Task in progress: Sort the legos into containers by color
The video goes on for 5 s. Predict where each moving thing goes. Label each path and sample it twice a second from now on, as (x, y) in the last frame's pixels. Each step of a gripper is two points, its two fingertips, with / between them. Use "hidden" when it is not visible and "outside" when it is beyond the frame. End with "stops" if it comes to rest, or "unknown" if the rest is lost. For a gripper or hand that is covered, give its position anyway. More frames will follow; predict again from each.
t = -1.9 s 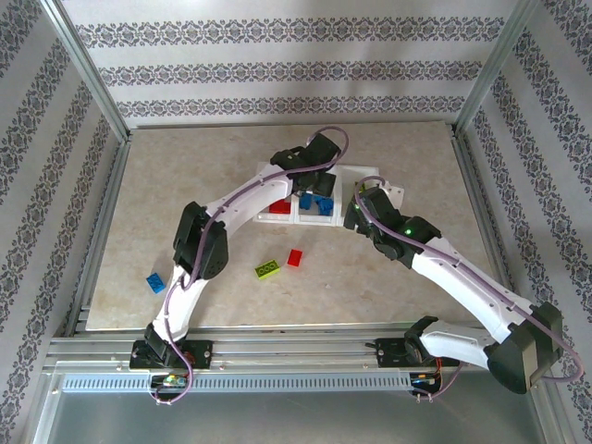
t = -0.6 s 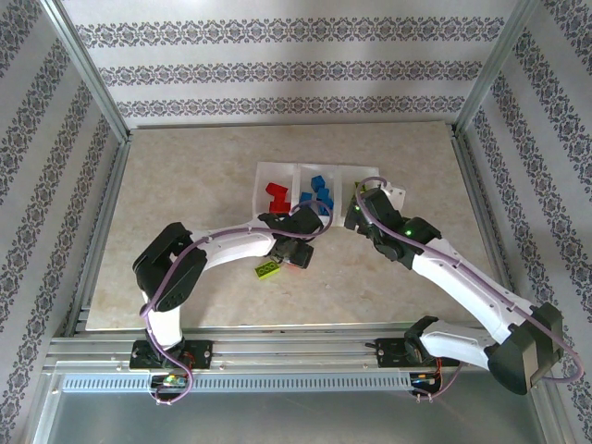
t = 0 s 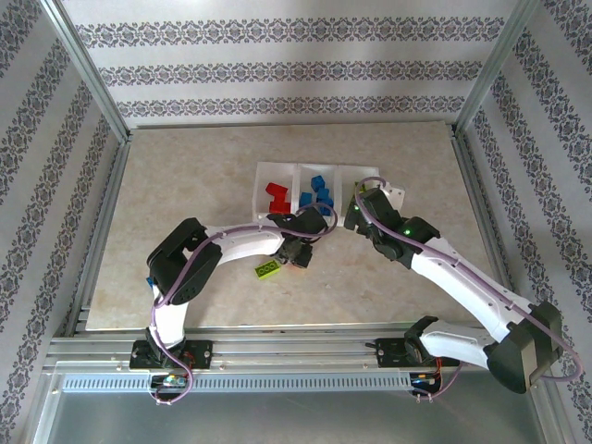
robot's left gripper: (292, 256)/(301, 260) (284, 236)/(293, 239) (265, 194)/(274, 195) (267, 186)/(278, 187) (265, 185)/(278, 186) (255, 176)/(276, 177) (219, 185)/(253, 181) (183, 221)/(215, 207) (181, 233)/(211, 217) stops
robot's right gripper: (357, 213)/(392, 223) (357, 213)/(392, 223) (354, 214)/(388, 224) (353, 214)/(388, 224) (353, 215)/(387, 224) (350, 216)/(385, 225) (332, 226)/(367, 230) (288, 254)/(321, 244) (277, 275)/(307, 260) (271, 277)/(299, 261) (265, 265)/(294, 251)

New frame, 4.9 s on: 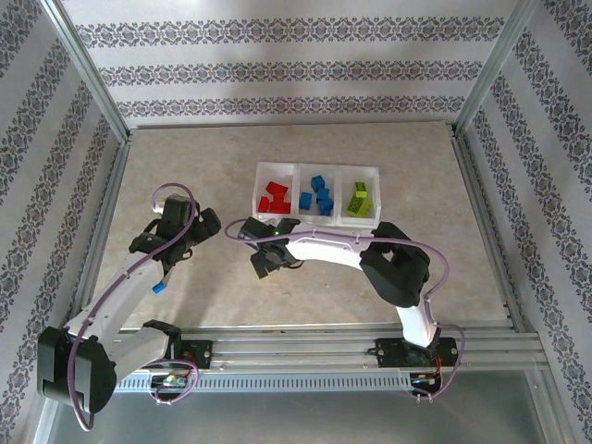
long lime green lego brick: hidden hidden (263, 255) (263, 256) hidden hidden hidden (348, 193) stops
robot's left gripper: (180, 236)/(210, 220) (179, 237)/(209, 221) (179, 238)/(208, 222) (178, 238)/(207, 222) (177, 238)/(206, 221) (176, 238)/(206, 221) (176, 238)/(206, 221) (176, 237)/(205, 220) (171, 236)/(201, 219) (157, 237)/(189, 221) (139, 240)/(173, 223)
robot's right gripper: (267, 266)/(295, 253) (260, 257)/(284, 245) (258, 257)/(273, 249) (263, 254)/(271, 250) (308, 209)/(317, 208) (351, 196)/(361, 197) (348, 186)/(360, 188) (345, 189)/(360, 191) (352, 179)/(373, 182) (377, 198)/(412, 205) (401, 207)/(437, 219)

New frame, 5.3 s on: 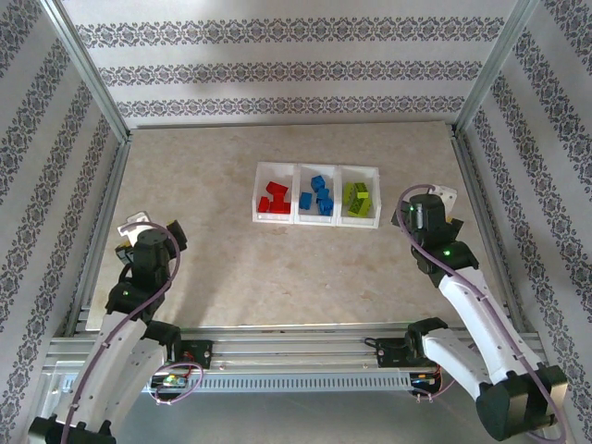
robot's left gripper: (134, 240)/(169, 225) (127, 230)/(161, 215) (146, 220)/(179, 212) (161, 214)/(193, 209) (176, 202)/(207, 203) (176, 201)/(207, 202) (177, 212)/(207, 213) (176, 208)/(207, 209) stops
robot's right gripper: (408, 206)/(444, 219) (408, 209)/(444, 222) (413, 203)/(448, 215) (410, 198)/(444, 209) (407, 203)/(441, 212) (401, 205)/(434, 212) (394, 206)/(426, 211) (393, 201)/(424, 205) (381, 200)/(412, 200) stops

